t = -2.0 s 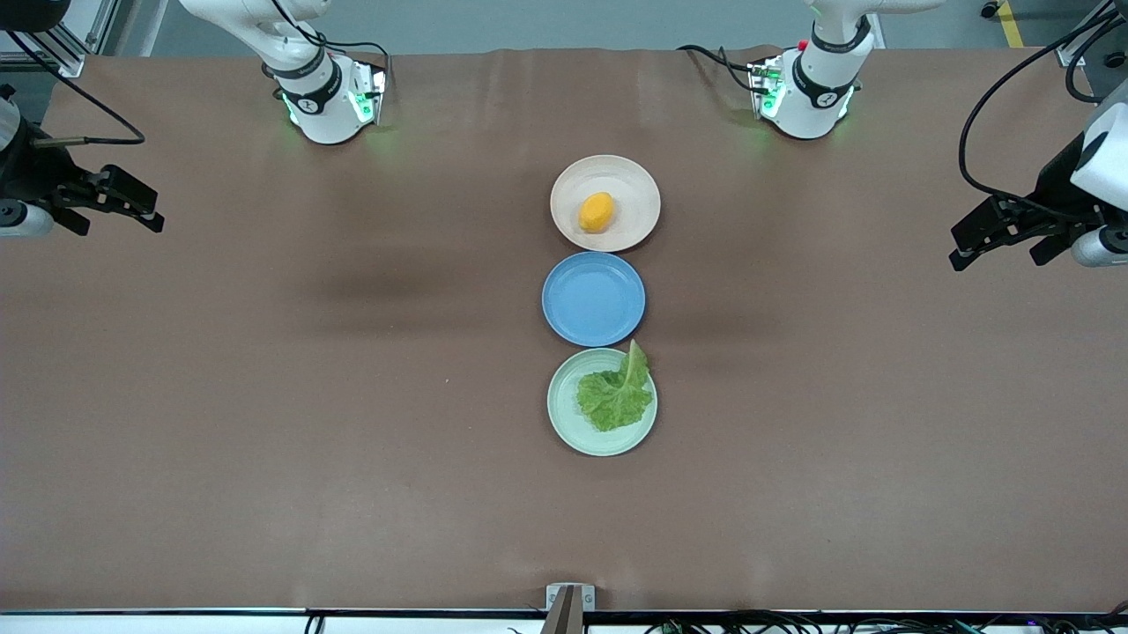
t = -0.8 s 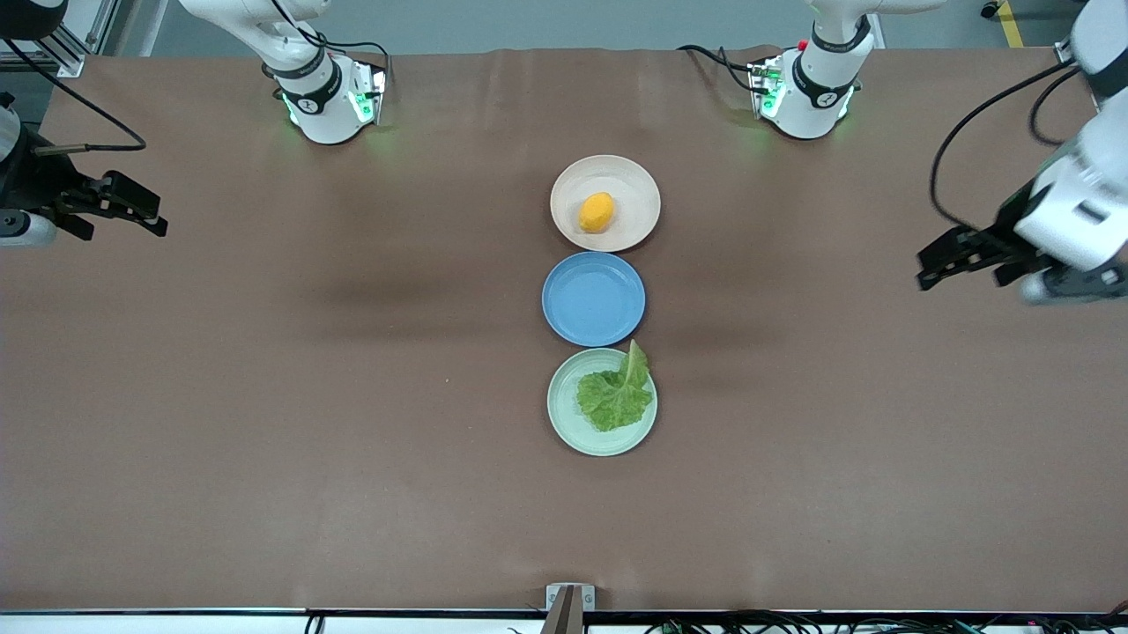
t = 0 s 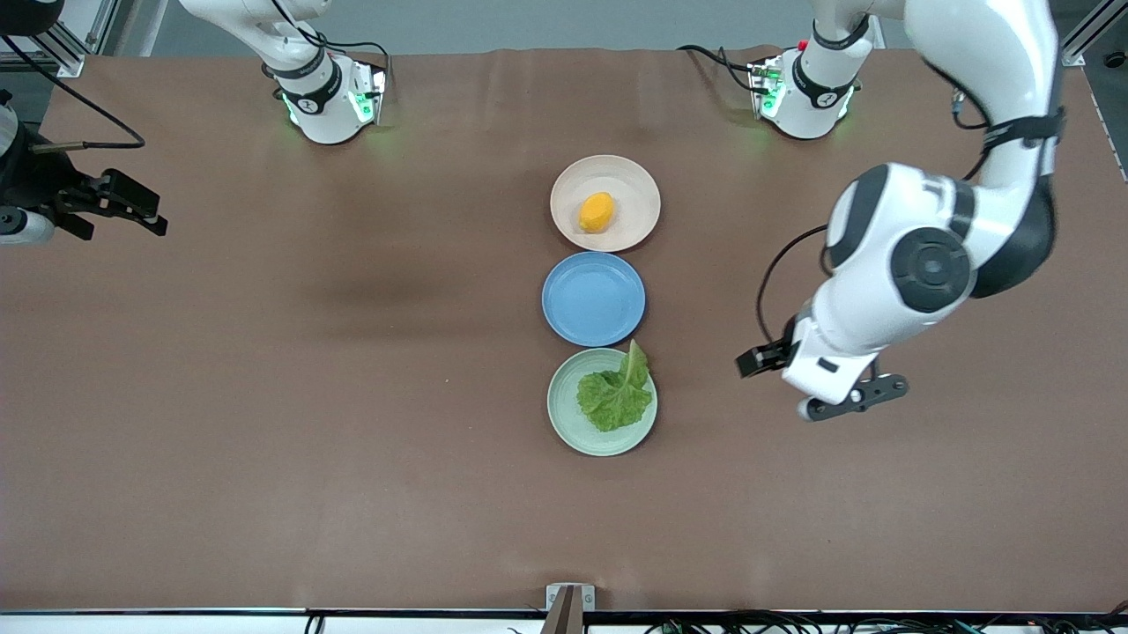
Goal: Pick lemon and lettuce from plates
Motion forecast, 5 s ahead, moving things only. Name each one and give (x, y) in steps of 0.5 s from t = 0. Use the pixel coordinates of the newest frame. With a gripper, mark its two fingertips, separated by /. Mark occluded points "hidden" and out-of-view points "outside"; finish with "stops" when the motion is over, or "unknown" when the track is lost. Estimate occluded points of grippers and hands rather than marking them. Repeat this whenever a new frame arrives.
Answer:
green lettuce leaf: (615, 393) (615, 393) (615, 393) (615, 393) (615, 393) (615, 393) (615, 393) (615, 396) (641, 404) (724, 385) (793, 358)
robot's left gripper: (750, 370)/(805, 354) (664, 394)/(704, 362) (620, 415)/(630, 367) (609, 408)/(616, 362) (602, 408)/(609, 364) (599, 404)/(606, 365) (599, 393)/(601, 380) (598, 392)/(599, 388) (604, 402)/(604, 399) (709, 378)/(710, 375) (791, 329)/(794, 326)
robot's right gripper: (95, 234)/(162, 230) (110, 250)/(175, 247) (129, 281)/(191, 279) (239, 248)/(295, 262) (376, 207)/(426, 230) (479, 177)/(525, 198) (535, 179)/(577, 199) (552, 189)/(591, 209) (569, 202)/(607, 223) (578, 204)/(614, 224) (579, 203)/(613, 221)

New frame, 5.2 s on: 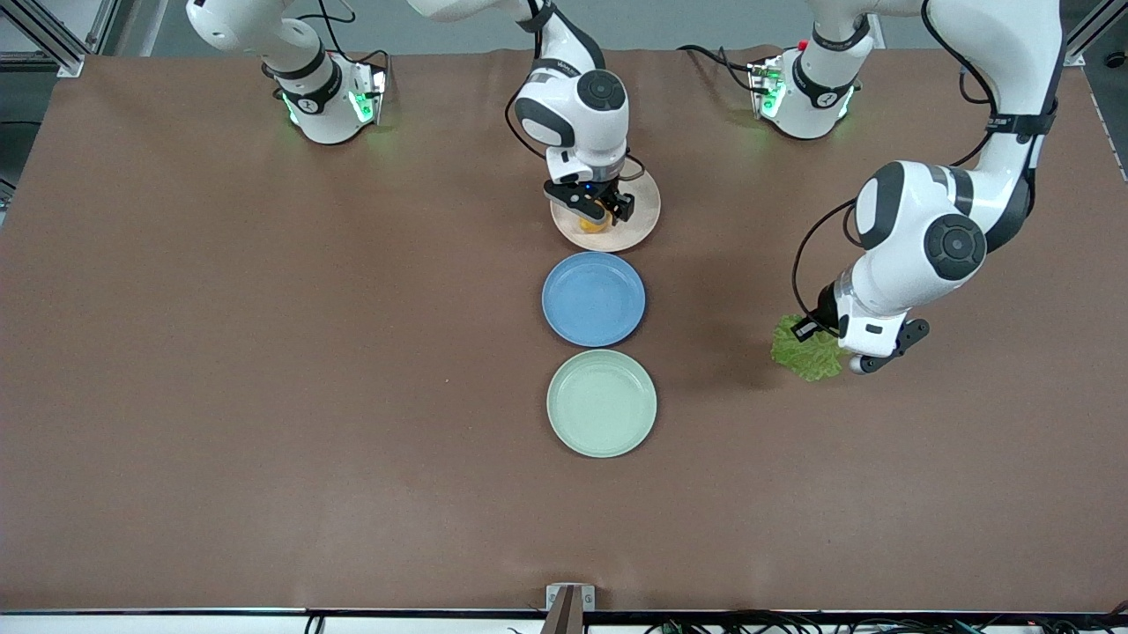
yellow lemon: (596, 211) (595, 214) (572, 219) (491, 256) (383, 309) (309, 347) (306, 358) stops
robot's left gripper: (800, 331)/(803, 329) (806, 343)/(809, 341) (801, 350)/(804, 349) (804, 350)/(809, 348) (806, 356)/(840, 346) (863, 294)/(914, 288) (935, 242)/(997, 237) (973, 218)/(1041, 214) stops
robot's right gripper: (581, 203)/(614, 221) (585, 208)/(609, 221) (570, 209)/(597, 223) (482, 257)/(514, 267) (353, 316)/(385, 318) (295, 342)/(325, 340) (293, 358)/(322, 355) (295, 358)/(324, 355) (297, 358)/(328, 354) (273, 362)/(319, 358) (203, 339)/(256, 336)

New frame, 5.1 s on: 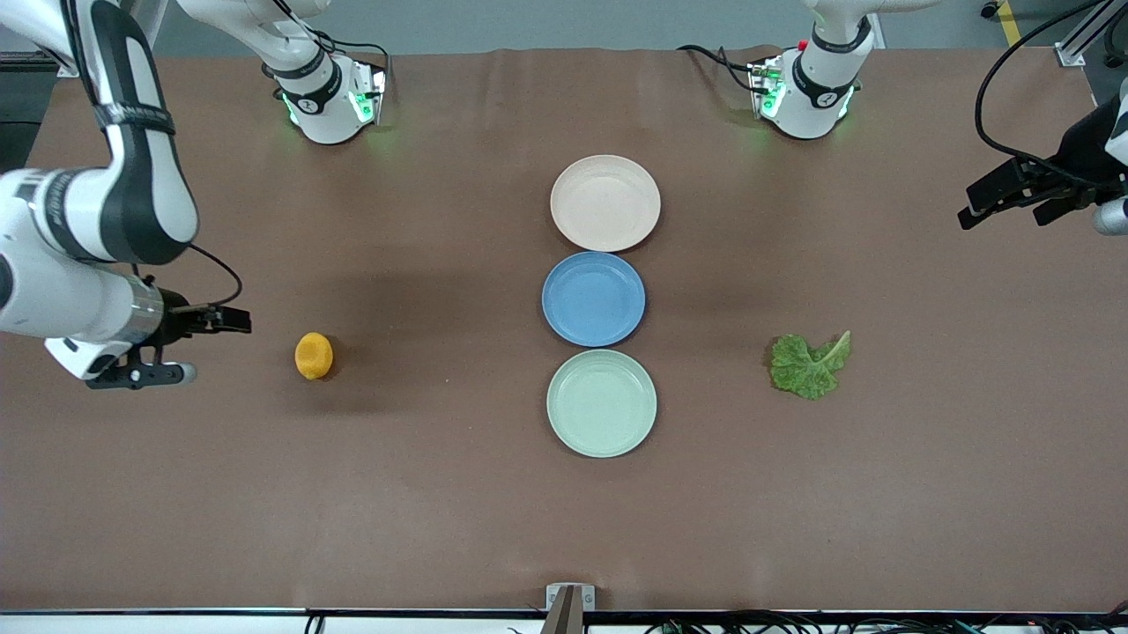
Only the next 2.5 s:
robot's right gripper: (193, 332)/(247, 328) (113, 316)/(175, 315) (101, 312)/(164, 311) (87, 289)/(152, 288) (87, 261)/(152, 259) (83, 243)/(148, 239)

